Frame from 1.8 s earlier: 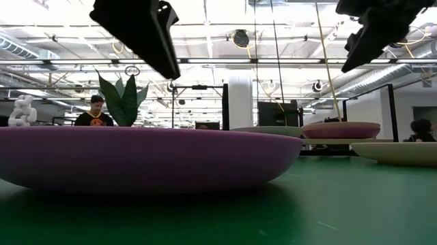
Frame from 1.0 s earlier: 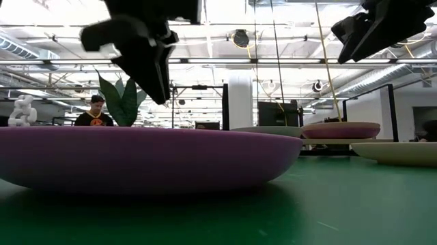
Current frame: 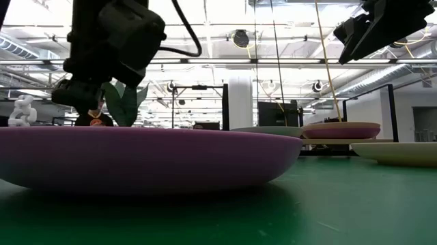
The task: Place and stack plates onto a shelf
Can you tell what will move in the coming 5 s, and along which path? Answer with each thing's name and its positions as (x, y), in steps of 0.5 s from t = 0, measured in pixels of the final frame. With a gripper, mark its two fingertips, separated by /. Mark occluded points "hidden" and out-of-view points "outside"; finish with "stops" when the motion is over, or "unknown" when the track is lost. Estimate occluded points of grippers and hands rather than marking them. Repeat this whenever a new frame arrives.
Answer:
pink plate: hidden hidden hidden hidden hidden hidden hidden hidden (246, 48) (268, 37) (283, 61)
robot's left gripper: (85, 109)/(82, 116) (97, 115)/(96, 123) (115, 59)/(114, 61) (165, 89)/(157, 92) (166, 134)/(160, 140) (172, 142)/(162, 153) (172, 157)/(164, 165) (178, 148)/(177, 149) (235, 46)/(234, 46) (267, 37)/(267, 38) (288, 60)/(288, 61)
robot's right gripper: (353, 55)/(341, 61) (353, 55)/(341, 61) (353, 56)/(341, 61) (354, 56)/(342, 62) (354, 57)/(343, 63) (354, 57)/(343, 62) (354, 57)/(343, 62) (354, 57)/(343, 62) (360, 55)/(348, 62) (373, 23)/(359, 34) (377, 19)/(361, 30)

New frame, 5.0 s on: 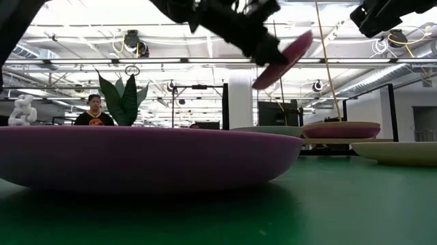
pink plate: (283, 61) (277, 67) (270, 73) (272, 103) (268, 114) (268, 116) (266, 118) (265, 118) (266, 122) (266, 125) (266, 126)
robot's left gripper: (288, 60)/(288, 61) (280, 86)/(280, 86) (279, 71)/(279, 72) (279, 104)/(279, 104) (272, 114)/(273, 114) (269, 118)/(270, 119) (266, 118)/(266, 120) (265, 118)/(265, 120) (265, 117)/(265, 121) (268, 117)/(269, 122) (270, 85)/(272, 89)

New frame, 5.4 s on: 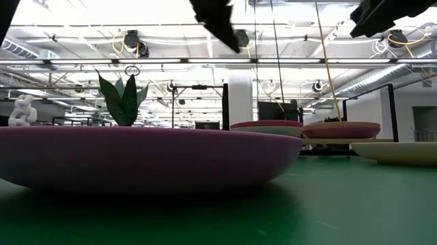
purple plate: (139, 160) (139, 160) (139, 160) (139, 160) (139, 160) (139, 160) (140, 158) (164, 139) (212, 75) (250, 50) (272, 48)
robot's left gripper: (239, 53)/(239, 54) (196, 77)/(193, 78) (163, 86)/(154, 89) (136, 42)/(126, 41) (125, 57)/(116, 55) (127, 52)/(118, 51) stops
robot's right gripper: (364, 25)/(353, 34) (362, 24)/(351, 34) (356, 19)/(343, 31) (330, 3)/(309, 18) (310, 53)/(274, 60) (338, 86)/(288, 88) (296, 158)/(275, 152) (283, 138)/(282, 138) (295, 69)/(295, 69) (295, 42)/(295, 42) (300, 38)/(300, 38)

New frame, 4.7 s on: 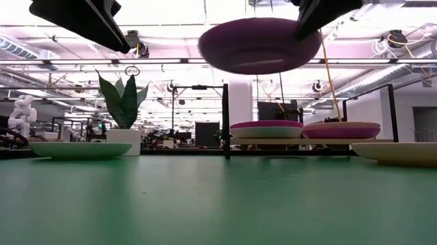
purple plate: (260, 46) (281, 50) (296, 78) (312, 102) (325, 110) (334, 114) (338, 115) (340, 118) (340, 122) stops
robot's left gripper: (128, 51)/(120, 48) (128, 51)/(120, 48) (129, 51)/(121, 48) (129, 51)/(121, 48) (129, 51)/(121, 48) (129, 51)/(121, 48) (129, 51)/(121, 48) (128, 51)/(121, 48) (129, 51)/(121, 48) (119, 53)/(112, 46) (32, 26)/(7, 3)
robot's right gripper: (299, 40)/(299, 40) (302, 43)/(302, 43) (309, 78)/(309, 78) (316, 97)/(316, 97) (326, 106)/(326, 106) (330, 108)/(330, 108) (335, 110)/(335, 110) (335, 110)/(335, 109) (335, 110)/(335, 108) (329, 87)/(329, 88) (321, 55)/(316, 61)

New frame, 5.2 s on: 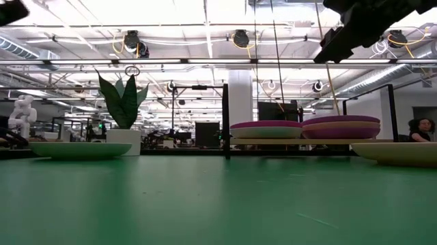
light green plate: hidden hidden hidden hidden hidden (1, 137) (1, 152) (1, 152) (0, 149) (0, 151) (3, 142)

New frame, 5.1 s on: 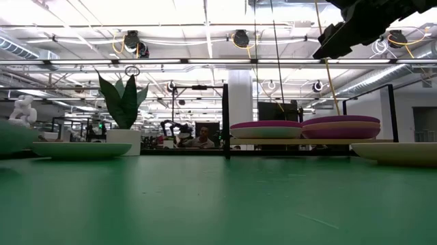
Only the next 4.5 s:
light green plate: (3, 140) (74, 58) (197, 55) (256, 59) (270, 70) (272, 89) (273, 105) (272, 113) (266, 122) (266, 122)
robot's left gripper: outside (3, 58)/(1, 58) (171, 59)/(170, 59) (244, 68)/(244, 68) (268, 60)/(268, 60) (274, 89)/(274, 89) (271, 103)/(271, 104) (265, 107)/(266, 110) (265, 104)/(267, 110) (269, 85)/(273, 93)
robot's right gripper: (325, 49)/(317, 55) (323, 52)/(317, 59) (338, 36)/(330, 45) (342, 26)/(334, 33) (339, 19)/(331, 27) (342, 18)/(333, 26) (343, 18)/(333, 26) (343, 20)/(334, 28) (344, 22)/(335, 29) (345, 23)/(336, 31)

